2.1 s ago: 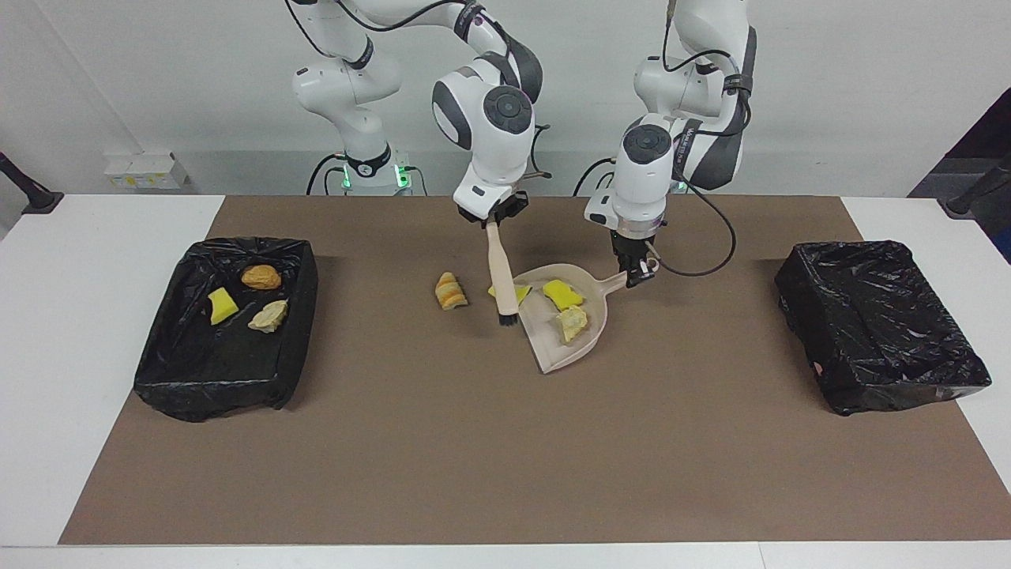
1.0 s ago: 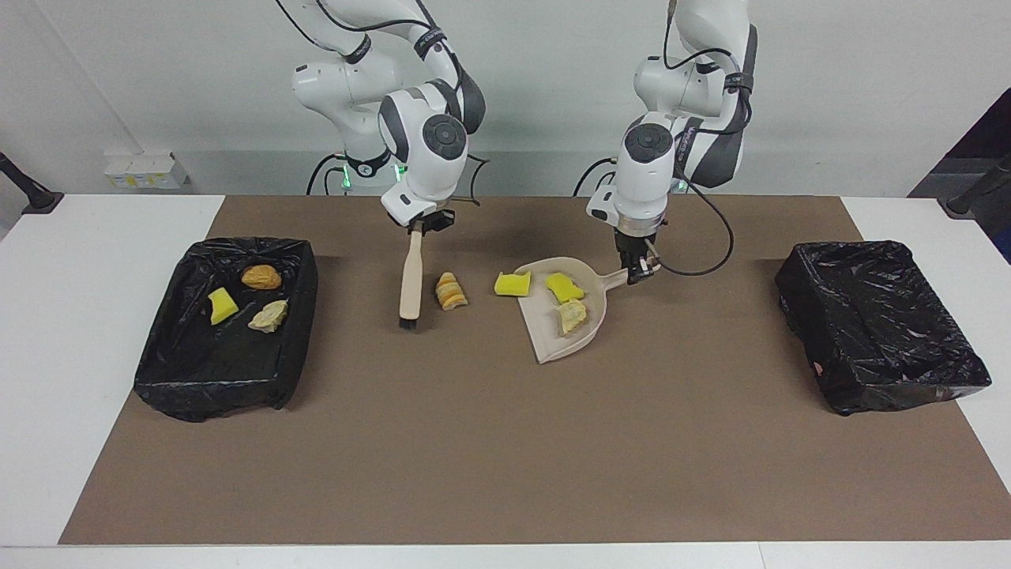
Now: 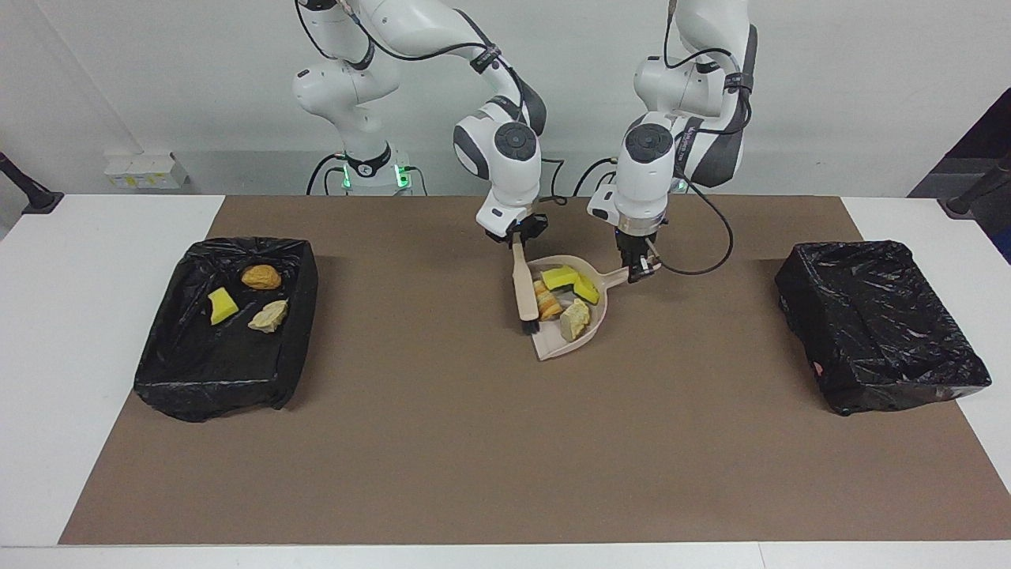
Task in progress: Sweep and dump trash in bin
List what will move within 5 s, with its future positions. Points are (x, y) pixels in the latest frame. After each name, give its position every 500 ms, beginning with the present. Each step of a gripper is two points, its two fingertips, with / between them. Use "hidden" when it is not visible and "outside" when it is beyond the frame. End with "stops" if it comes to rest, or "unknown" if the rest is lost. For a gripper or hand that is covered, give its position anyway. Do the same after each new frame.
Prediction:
beige hand brush: (523, 281) (531, 274) (522, 250) (516, 235) (529, 227) (544, 230) stops
beige dustpan: (567, 302) (569, 306) (593, 303) (643, 290) (719, 279) (839, 266) (940, 270) (950, 278) (957, 280) (955, 277) (938, 276)
striped croissant: (545, 300) (558, 303) (589, 301) (640, 287) (713, 277) (830, 266) (932, 270) (934, 281) (909, 305) (893, 338) (893, 338)
oblong yellow sponge piece: (559, 277) (560, 276) (576, 271) (621, 259) (691, 250) (802, 239) (899, 245) (895, 259) (874, 274) (856, 292) (856, 292)
irregular yellow sponge piece: (583, 288) (587, 292) (608, 288) (657, 271) (728, 259) (843, 246) (948, 248) (953, 258) (936, 271) (912, 276) (890, 274)
pale bread chunk: (575, 319) (585, 322) (615, 318) (670, 303) (749, 289) (870, 276) (978, 278) (982, 292) (930, 309) (848, 319) (848, 319)
robot's left gripper: (627, 271)/(632, 282) (630, 271)/(637, 281) (649, 257)/(658, 267) (703, 229)/(715, 238) (812, 204)/(827, 212) (933, 193)/(951, 200) (1009, 197)/outside outside outside outside outside
robot's right gripper: (524, 244)/(534, 242) (518, 234)/(529, 232) (503, 207)/(514, 205) (504, 195)/(515, 194) (534, 194)/(545, 193) (537, 202)/(547, 202) (536, 204)/(546, 204) (535, 205)/(546, 205) (525, 206)/(557, 205) (487, 210)/(529, 212) (401, 201)/(447, 201)

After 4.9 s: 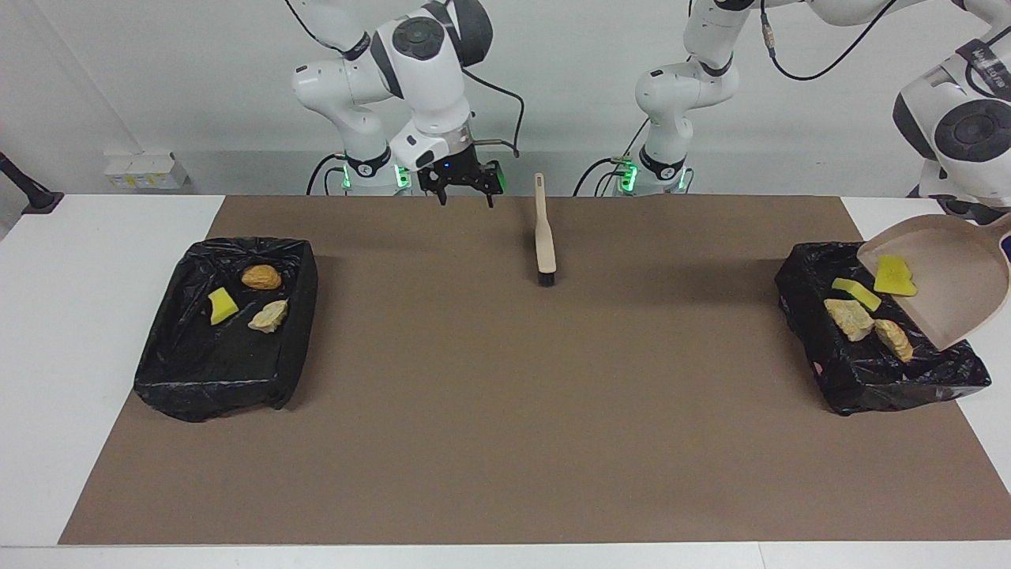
beige dustpan: (943, 277) (925, 272) (916, 271) (955, 246) (913, 262) (861, 293) (744, 328) (630, 358) (555, 377) (541, 377) (537, 375)
irregular yellow sponge piece: (894, 275) (879, 272) (869, 272) (898, 288) hidden hidden (904, 291) stops
robot's left gripper: outside (999, 191)/outside (972, 200)/(989, 210) outside (1007, 173)/outside (888, 215)/(908, 222) (762, 234)/(782, 238) (623, 274)/(640, 276) (549, 306)/(565, 307) (539, 307)/(553, 309) (539, 303)/(580, 307)
robot's right gripper: (427, 200)/(472, 201) (331, 200)/(380, 202) (273, 203)/(326, 210) (256, 202)/(310, 210) (258, 201)/(312, 208) (260, 200)/(314, 207) (260, 198)/(314, 205) (273, 196)/(328, 202) (266, 196)/(321, 202) stops

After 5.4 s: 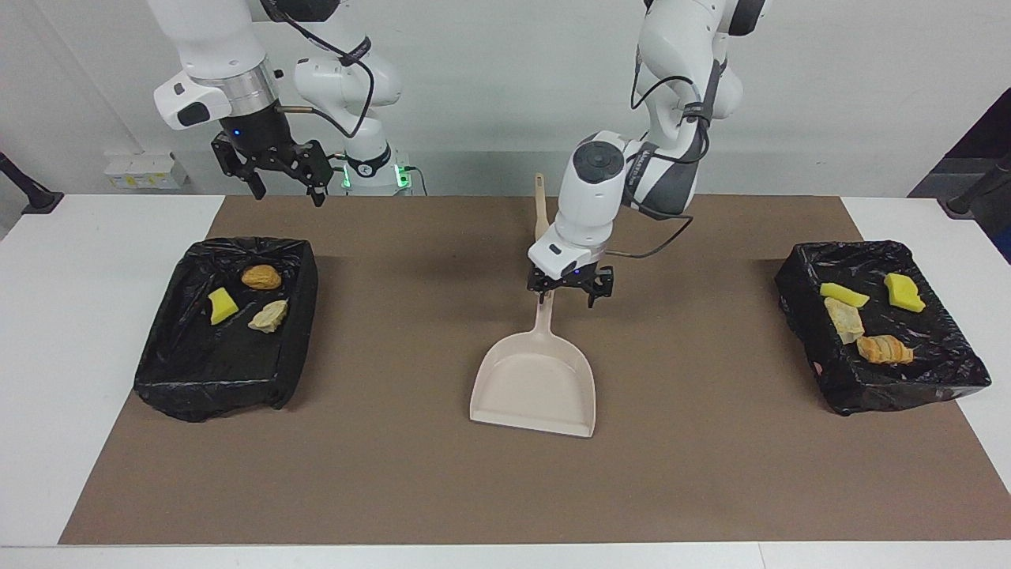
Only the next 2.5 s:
robot's left gripper: (599, 293)/(646, 295) (681, 261)/(729, 263) (742, 259)/(787, 257) (781, 233)/(832, 230) (795, 186)/(850, 184) (785, 184)/(838, 185)

